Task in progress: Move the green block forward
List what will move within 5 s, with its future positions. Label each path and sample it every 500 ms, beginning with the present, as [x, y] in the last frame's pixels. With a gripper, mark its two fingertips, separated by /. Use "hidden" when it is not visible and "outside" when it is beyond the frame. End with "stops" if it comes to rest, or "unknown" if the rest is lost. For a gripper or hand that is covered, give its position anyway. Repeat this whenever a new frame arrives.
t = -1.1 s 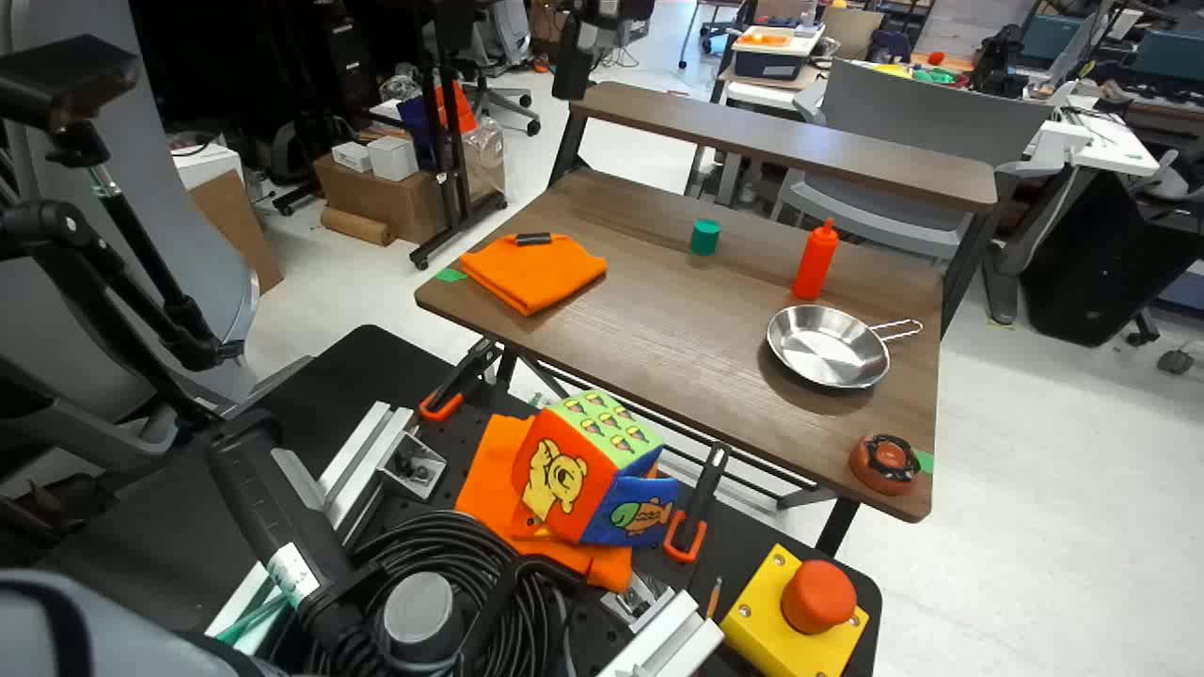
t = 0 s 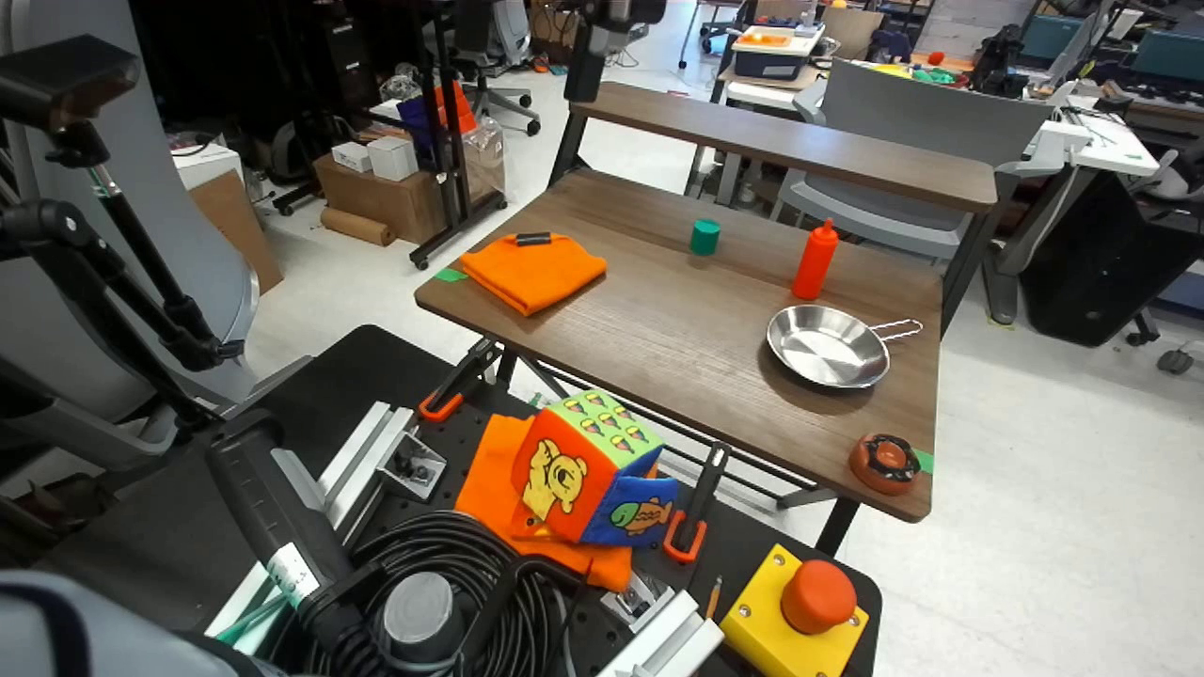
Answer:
green cylindrical block: [705, 237] [705, 237] [705, 237] [705, 237] [705, 237] [705, 237] [705, 237] [702, 234] [697, 229] [677, 220] [659, 253]
gripper: [581, 99]/[480, 53] [736, 93]/[661, 48] [790, 167]/[736, 131] [767, 183]/[724, 153] [728, 193]/[691, 166] [710, 231]/[675, 206] [714, 242]/[680, 219] [716, 243]/[693, 229] [709, 234]/[691, 224] [690, 222]/[669, 213] [673, 259]/[650, 250]

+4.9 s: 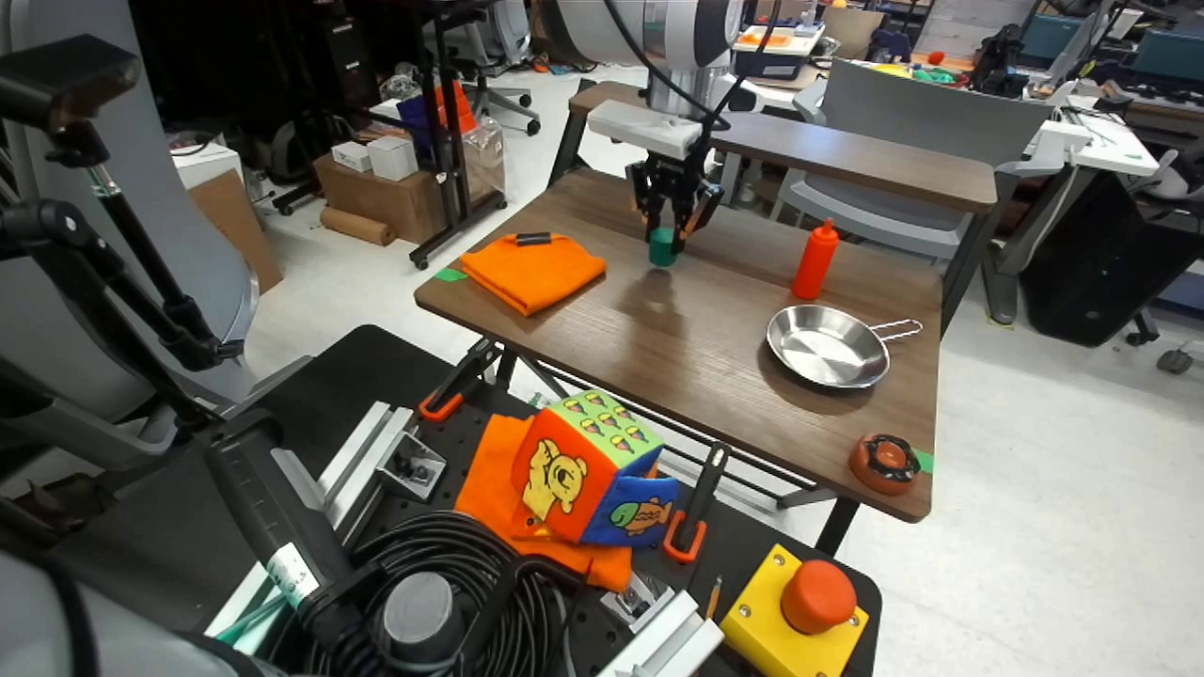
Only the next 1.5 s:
green cylindrical block: [662, 246] [641, 295] [633, 345] [640, 352]
gripper: [676, 252]/[653, 243] [655, 299]/[629, 287] [649, 355]/[622, 340] [672, 364]/[620, 332]

